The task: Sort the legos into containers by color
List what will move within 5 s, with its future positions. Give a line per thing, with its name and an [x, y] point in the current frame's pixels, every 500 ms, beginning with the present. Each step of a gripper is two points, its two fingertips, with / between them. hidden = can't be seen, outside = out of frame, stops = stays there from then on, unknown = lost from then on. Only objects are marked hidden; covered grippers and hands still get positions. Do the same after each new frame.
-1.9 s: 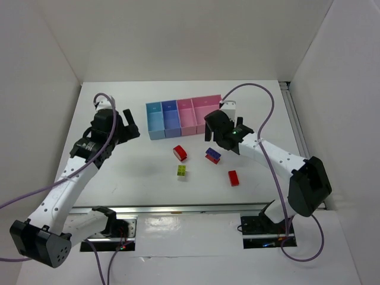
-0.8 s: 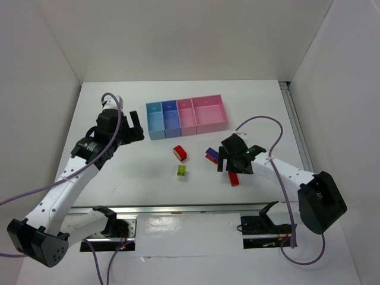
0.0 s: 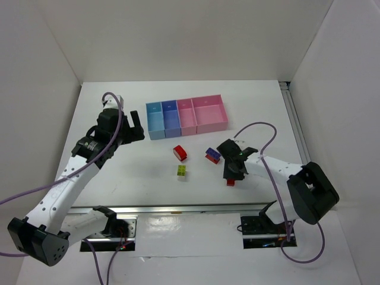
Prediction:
red rectangular brick: [231, 179] hidden [214, 114] [211, 109] stops
red rounded flower brick: [179, 152] [179, 152] [179, 152] [179, 152] [179, 152] [178, 150] [189, 128] [190, 129] [189, 132] [188, 133] [192, 125]
flat red brick: [180, 155] [180, 155] [180, 155] [180, 155] [180, 155] [178, 152] [184, 132] [184, 133] [183, 137] [182, 138] [179, 139]
robot's left gripper: [121, 133]/[142, 129] [126, 130]/[147, 128] [125, 131]/[146, 128] [118, 130]/[139, 125] [118, 130]/[138, 125] [120, 131]/[140, 127] [149, 127]/[164, 135] [173, 130]/[178, 142] [179, 130]/[182, 141] [184, 134]/[185, 144] [182, 137]/[183, 141]
robot's right gripper: [228, 178]/[235, 178] [215, 127]/[223, 128] [203, 106]/[222, 108] [177, 138]/[195, 131] [174, 158]/[187, 148] [177, 152]/[183, 149] [192, 121]/[197, 119] [189, 132]/[191, 129] [189, 133]/[190, 130] [187, 136]/[188, 132] [188, 132]/[190, 129]

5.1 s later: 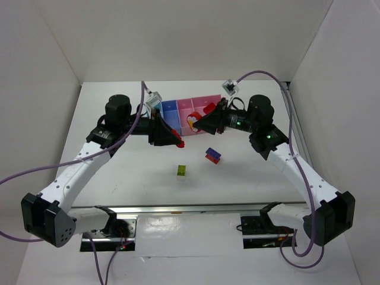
red rounded flower brick: [194, 122] [206, 109] [211, 117] [216, 118] [217, 119] [217, 119] [217, 119] [217, 119] [217, 119] hidden [217, 119]
flat red brick: [178, 139] [170, 136] [182, 114] [206, 102] [212, 109] [213, 112] stops
lime green brick: [181, 173] [181, 173] [181, 173] [181, 173] [181, 173] hidden hidden hidden hidden [205, 132] [201, 141]
lime green brick: [182, 169] [182, 169] [182, 169] [182, 169] [182, 169] hidden hidden hidden hidden [200, 129] [195, 140]
white brick: [181, 176] [181, 176] [181, 176] [181, 176] [181, 176] hidden hidden [181, 176] [184, 168] [197, 134] [191, 144]
robot's left gripper: [179, 136]/[180, 140] [168, 134]/[172, 134] [179, 111]/[184, 110] [203, 98]/[211, 96] [192, 110]/[207, 108] [151, 116]/[167, 116] [143, 122]/[159, 121] [144, 125]/[159, 123] [142, 124]/[158, 122] [160, 132]/[169, 138] [184, 142]/[187, 148]
robot's right gripper: [194, 123]/[197, 120] [204, 104]/[211, 105] [205, 103]/[222, 105] [240, 103]/[258, 110] [231, 131]/[249, 135] [182, 168]/[202, 165] [175, 167]/[188, 166] [175, 167]/[185, 166] [178, 166]/[186, 165] [202, 126]/[207, 125] [196, 136]/[198, 133]

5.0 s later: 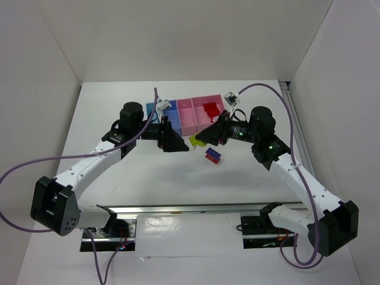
lime green brick: [201, 142] [198, 146] [197, 146] [198, 138] [200, 127] [180, 116] [184, 121] [185, 125] hidden hidden hidden
lime green brick: [194, 140] [191, 144] [190, 143] [181, 138] [170, 131] [157, 127] [156, 128] [157, 130] [162, 131] [165, 133] [166, 133]
white brick: [191, 145] [187, 151] [186, 152] [177, 146] [167, 138] [155, 133] [154, 135] [154, 137] [159, 138] [162, 140] [164, 141]
robot's left gripper: [185, 142]/[188, 148] [191, 137]/[192, 144] [191, 140]/[191, 147] [190, 144]/[190, 147] [171, 133]/[172, 134] [151, 128]/[156, 126] [148, 130]/[153, 128] [154, 132]/[158, 131] [161, 131]/[162, 132] [165, 133]/[165, 135] [166, 135]/[166, 136]
robot's right gripper: [196, 136]/[198, 133] [192, 140]/[194, 137] [191, 140]/[193, 138] [192, 140]/[193, 138] [199, 129]/[202, 127] [178, 111]/[184, 110] [177, 113]/[191, 112] [184, 116]/[197, 114] [174, 136]/[180, 129] [167, 139]/[170, 133] [167, 135]/[167, 133]

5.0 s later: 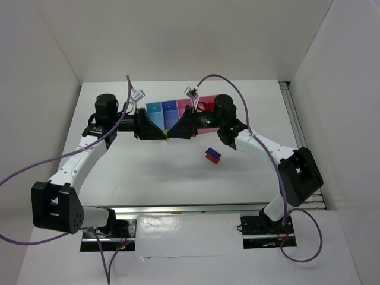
lime green brick: [166, 133] [166, 132] [171, 128] [179, 122] [188, 108] [189, 103] [187, 108] [188, 114] stops
white brick: [164, 141] [164, 140] [166, 136] [165, 135] [161, 127] [160, 122] [161, 121] [162, 116] [167, 111] [170, 112] [171, 113]
robot's left gripper: [166, 135]/[166, 136] [165, 133]/[167, 137] [166, 134]/[166, 135] [163, 134]/[164, 135] [158, 128]/[160, 127] [154, 118]/[158, 117] [155, 118]/[159, 117] [155, 116]/[159, 114] [163, 109]/[168, 107] [163, 110]/[178, 105] [163, 100]/[177, 96]
robot's right gripper: [167, 135]/[167, 133] [168, 133]/[169, 131] [171, 131]/[172, 129] [180, 123]/[182, 121] [189, 104]/[195, 104] [188, 105]/[194, 105] [182, 109]/[191, 107] [185, 109]/[194, 107] [203, 101]/[219, 101] [211, 114]/[229, 114] [205, 142]/[223, 138]

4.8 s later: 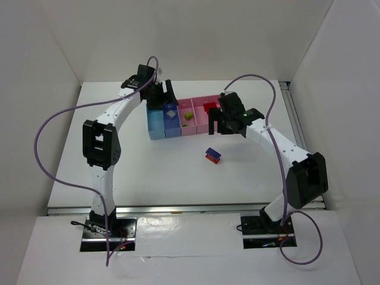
dark blue brick: [213, 153] [213, 153] [213, 154] [209, 140] [205, 120] [202, 112] [210, 108] [224, 107] [216, 120] [186, 123] [162, 117]
red brick: [212, 159] [212, 159] [212, 159] [205, 144] [196, 123] [192, 114] [191, 113] [192, 108] [183, 106] [154, 99] [132, 93]
small red brick: [213, 157] [213, 157] [212, 157] [207, 142] [200, 122] [197, 112] [197, 111] [198, 106] [188, 104] [158, 95] [135, 88]
robot's left gripper: [163, 108]/[177, 104] [163, 98]/[177, 95] [164, 99]/[178, 96] [164, 100]/[177, 97] [173, 113]/[178, 112] [193, 116]/[193, 118] [195, 113]/[195, 114] [193, 109]/[194, 108] [192, 104]/[194, 103] [146, 100]/[150, 97] [128, 92]/[133, 89]
robot's right gripper: [211, 131]/[229, 131] [203, 152]/[219, 145] [207, 158]/[218, 152] [207, 152]/[213, 150] [204, 114]/[208, 114] [199, 110]/[200, 110] [201, 111]/[202, 111] [220, 107]/[223, 109] [222, 112]/[227, 114] [184, 126]/[189, 125] [154, 121]/[159, 119]

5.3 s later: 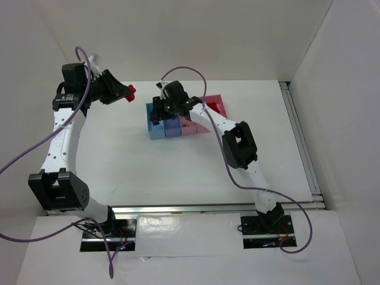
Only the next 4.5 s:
red brick: [129, 94] [135, 97] [163, 103] [172, 103] [174, 104] [171, 102] [185, 109] [197, 105] [201, 111] [201, 112]
small red brick: [132, 90] [138, 93] [168, 101] [177, 101] [187, 102] [204, 98] [208, 111] [201, 121] stops
robot's left gripper: [126, 94]/[131, 91] [128, 96]/[133, 93] [165, 106]/[168, 105] [174, 104]/[175, 103] [177, 106]/[178, 106] [172, 102]/[173, 101] [184, 111]/[188, 109] [196, 105]/[201, 104] [198, 110]/[210, 104] [190, 88]/[201, 89]
robot's right gripper: [150, 120]/[156, 119] [155, 118]/[163, 117] [180, 100]/[189, 97] [178, 106]/[182, 104] [180, 104]/[180, 105] [204, 99]/[208, 101] [207, 112]/[218, 114] [223, 103]/[239, 107] [253, 106]/[271, 113] [250, 113]/[268, 122]

